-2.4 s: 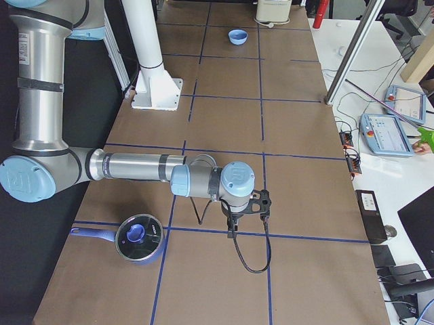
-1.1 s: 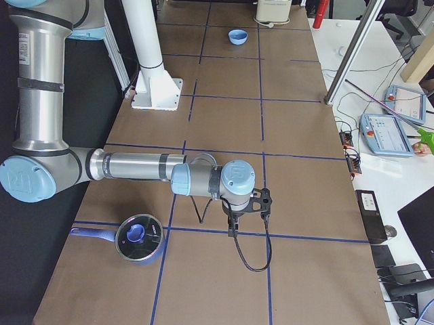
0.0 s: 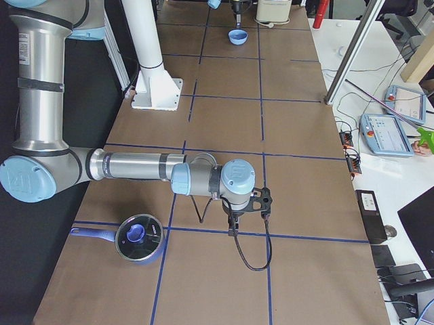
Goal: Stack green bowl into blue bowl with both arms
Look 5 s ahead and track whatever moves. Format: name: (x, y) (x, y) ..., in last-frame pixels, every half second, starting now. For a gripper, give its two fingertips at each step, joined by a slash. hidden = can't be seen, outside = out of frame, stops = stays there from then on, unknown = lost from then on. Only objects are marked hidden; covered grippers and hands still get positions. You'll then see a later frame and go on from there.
blue bowl: (238, 37) (237, 37) (236, 37) (237, 48) (238, 62) (238, 74) (236, 81) (234, 89) stops
robot's left gripper: (236, 25)/(237, 30) (234, 31)/(235, 36) (234, 35)/(235, 36) (236, 36)/(236, 36) (241, 46)/(241, 46) (232, 74)/(232, 75) (231, 82)/(231, 83) (229, 84)/(230, 85) (228, 79)/(232, 84) (231, 59)/(235, 65) (231, 45)/(235, 51)
robot's right gripper: (234, 205)/(233, 230) (234, 205)/(233, 230) (236, 203)/(235, 228) (237, 202)/(236, 227) (239, 200)/(239, 225) (237, 202)/(237, 226) (238, 197)/(238, 221) (239, 195)/(239, 220) (238, 194)/(239, 218) (237, 190)/(236, 212) (231, 185)/(228, 205)

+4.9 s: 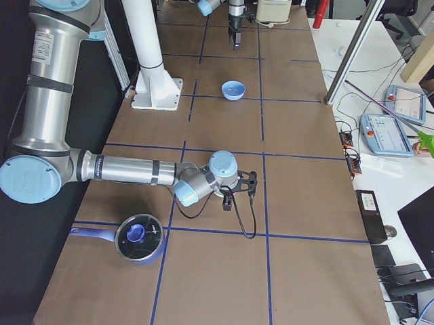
green bowl: (224, 185) (225, 183) (226, 182) (232, 157) (241, 124) (246, 94) (242, 75) (237, 78) (234, 83) (233, 88) (233, 88)
robot's left gripper: (231, 46)/(235, 52) (232, 42)/(236, 49) (232, 42)/(236, 48) (232, 42)/(235, 49) (232, 42)/(235, 49) (233, 40)/(235, 47) (235, 34)/(236, 42) (236, 30)/(237, 37) (241, 18)/(242, 26) (244, 11)/(244, 19) (249, 0)/(247, 9)
robot's right gripper: (232, 185)/(230, 206) (223, 191)/(221, 211) (221, 192)/(219, 208) (222, 190)/(222, 191) (235, 149)/(234, 150) (244, 107)/(244, 108) (239, 85)/(239, 86) (233, 85)/(233, 86) (232, 88)/(232, 88) (237, 80)/(235, 92) (252, 90)/(251, 105)

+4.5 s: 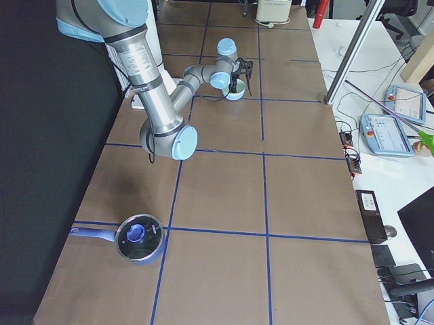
robot's left gripper: (244, 11)/(244, 19) (249, 1)/(247, 9) outside/(244, 1) outside outside stops
robot's right gripper: (237, 80)/(235, 92) (252, 90)/(251, 105) (262, 135)/(267, 153) (256, 175)/(262, 196) (248, 187)/(252, 210) (245, 199)/(247, 223) (239, 212)/(240, 237) (233, 218)/(236, 244) (236, 217)/(237, 242) (235, 217)/(236, 243) (234, 220)/(235, 245)

